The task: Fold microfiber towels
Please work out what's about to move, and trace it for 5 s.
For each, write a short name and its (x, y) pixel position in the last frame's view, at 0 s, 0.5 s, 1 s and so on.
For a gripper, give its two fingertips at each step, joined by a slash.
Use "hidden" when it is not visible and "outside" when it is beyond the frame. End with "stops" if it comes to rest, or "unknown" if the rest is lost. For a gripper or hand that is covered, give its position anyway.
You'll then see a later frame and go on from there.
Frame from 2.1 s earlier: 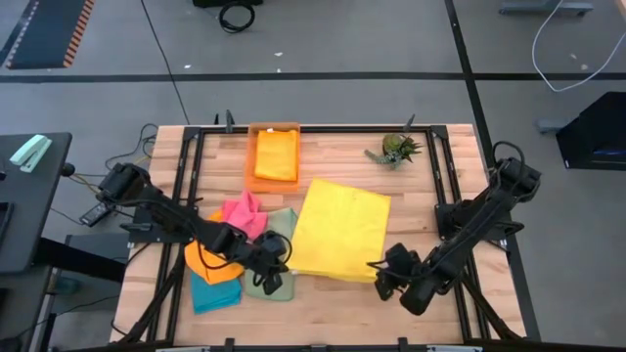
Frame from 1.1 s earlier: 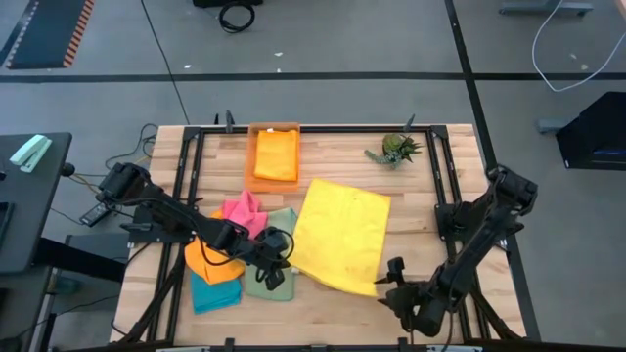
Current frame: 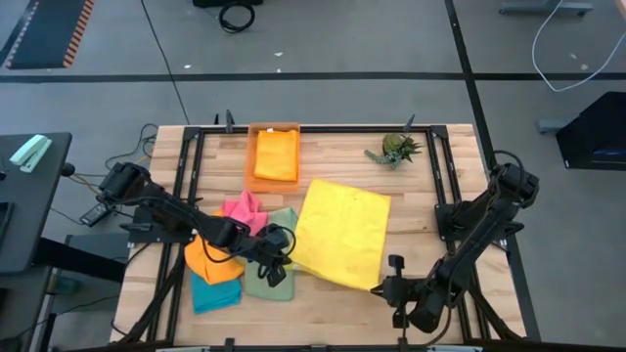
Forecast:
yellow microfiber towel: (339, 235) (340, 237) (340, 237) (340, 237) (356, 233) (368, 262) (369, 259) (367, 254) (367, 250) stops
robot's left gripper: (291, 261)/(291, 261) (292, 260)/(292, 261) (292, 258)/(292, 259) (292, 258)/(292, 258) (314, 254)/(314, 254) (321, 290)/(321, 290) (333, 240)/(333, 241) (335, 224)/(335, 224) (337, 212)/(338, 215) (327, 214)/(329, 219) (323, 214)/(331, 219)
robot's right gripper: (372, 292)/(372, 290) (376, 305)/(374, 287) (373, 304)/(371, 286) (368, 299)/(367, 298) (401, 279)/(401, 279) (418, 312)/(418, 312) (412, 254)/(412, 254) (413, 245)/(413, 244) (413, 237)/(413, 236) stops

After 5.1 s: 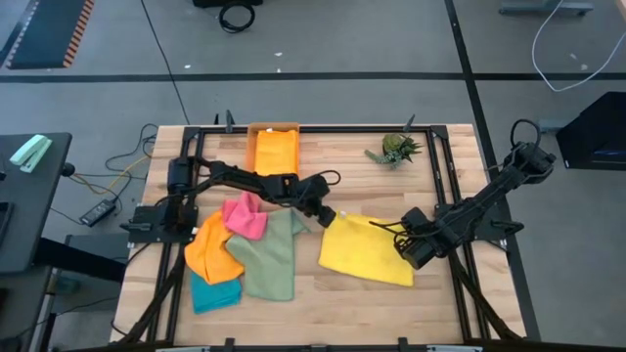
robot's left gripper: (325, 213)/(334, 219) (326, 217)/(333, 223) (328, 217)/(331, 220) (336, 215)/(336, 215) (338, 209)/(338, 209) (338, 209)/(338, 210) (336, 208)/(337, 209) (332, 198)/(335, 201) (338, 237)/(338, 238) (326, 269)/(326, 270) (337, 255)/(338, 256)
robot's right gripper: (411, 233)/(412, 233) (412, 233)/(412, 233) (412, 232)/(412, 232) (414, 231)/(414, 231) (416, 230)/(417, 230) (419, 231)/(419, 231) (419, 226)/(427, 222) (392, 246)/(396, 244) (402, 261)/(402, 261) (395, 236)/(395, 236) (374, 243)/(374, 243)

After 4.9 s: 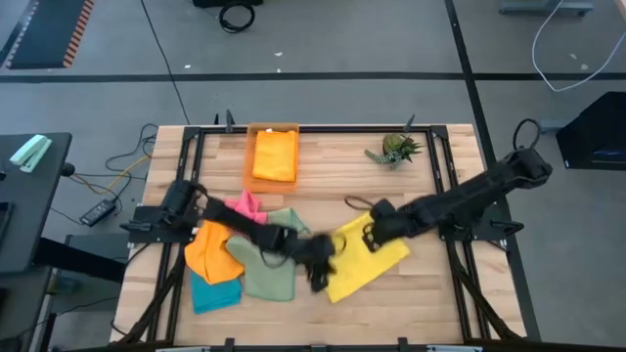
robot's left gripper: (337, 269)/(337, 270) (327, 252)/(327, 252) (334, 277)/(334, 277) (344, 240)/(345, 241) (337, 250)/(337, 250) (339, 264)/(339, 265) (331, 294)/(325, 302) (331, 292)/(324, 302) (329, 292)/(324, 300) (329, 290)/(326, 296) (328, 294)/(328, 294)
robot's right gripper: (375, 233)/(375, 233) (377, 269)/(377, 269) (387, 243)/(387, 243) (378, 282)/(378, 282) (382, 307)/(382, 307) (387, 313)/(387, 313) (388, 318)/(385, 307) (389, 316)/(386, 301) (392, 314)/(388, 300) (388, 315)/(384, 301) (385, 311)/(385, 307)

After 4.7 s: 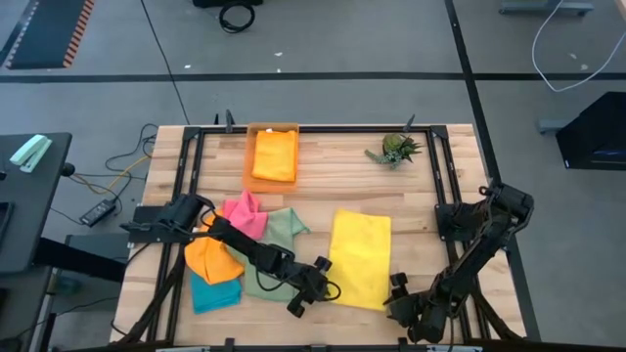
yellow microfiber towel: (358, 259) (363, 263) (366, 264) (358, 276) (357, 273) (358, 271) (357, 267) (356, 263) (357, 259) stops
robot's left gripper: (329, 290)/(326, 294) (331, 293)/(331, 294) (337, 268)/(337, 269) (332, 288)/(332, 288) (333, 257)/(333, 257) (332, 256)/(333, 256) (334, 246)/(334, 248) (336, 240)/(336, 241) (339, 231)/(340, 234) (339, 225)/(342, 231) (328, 241)/(336, 249)
robot's right gripper: (387, 315)/(384, 302) (385, 310)/(385, 309) (391, 300)/(391, 300) (394, 299)/(394, 299) (389, 268)/(389, 268) (387, 260)/(387, 260) (385, 256)/(385, 256) (384, 256)/(390, 251) (386, 253)/(386, 253) (388, 243)/(388, 243) (391, 260)/(396, 258)

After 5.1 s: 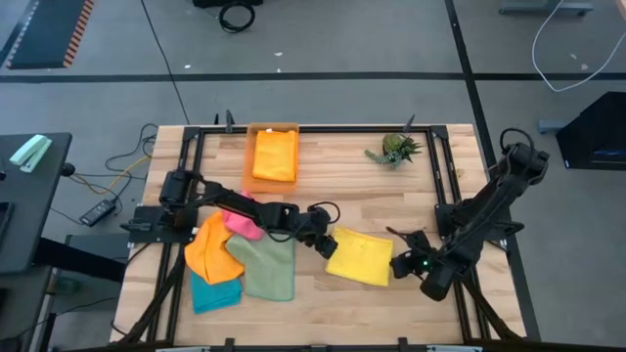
yellow microfiber towel: (359, 256) (359, 256) (359, 255) (358, 249) (349, 230) (321, 188) (297, 164) (281, 153) (276, 154) stops
robot's left gripper: (326, 241)/(336, 249) (329, 242)/(340, 251) (330, 240)/(339, 248) (336, 242)/(337, 242) (331, 215)/(331, 216) (301, 183)/(301, 183) (272, 161)/(273, 161) (270, 164)/(271, 164) (269, 167)/(269, 166) (275, 164)/(279, 163) (262, 167)/(273, 163)
robot's right gripper: (390, 263)/(396, 262) (385, 263)/(395, 262) (383, 255)/(389, 253) (384, 250)/(384, 250) (369, 229)/(369, 229) (340, 172)/(340, 171) (302, 141)/(302, 141) (283, 130)/(283, 130) (279, 132)/(279, 132) stops

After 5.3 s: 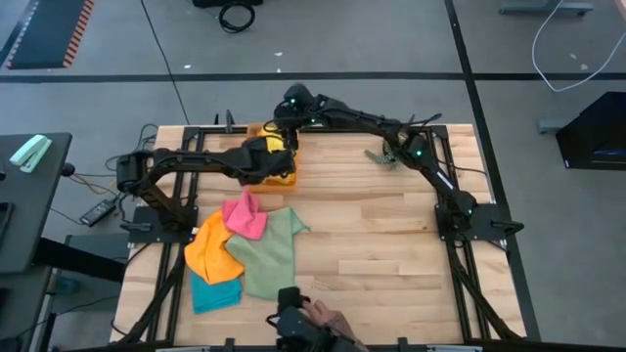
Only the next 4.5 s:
robot's left gripper: (263, 155)/(275, 154) (288, 138)/(289, 138) (284, 148)/(285, 149) (276, 135)/(277, 135) (263, 130)/(263, 130) (280, 167)/(280, 168) (290, 176)/(290, 176) (271, 172)/(271, 172) (272, 176)/(273, 177) (252, 203)/(255, 211)
robot's right gripper: (275, 132)/(276, 121) (330, 121)/(335, 113) (365, 128)/(365, 128) (380, 156)/(380, 156) (375, 165)/(375, 164) (374, 166)/(374, 166) (374, 169)/(375, 169) (373, 168)/(374, 168) (371, 178)/(371, 178) (358, 193)/(358, 193)

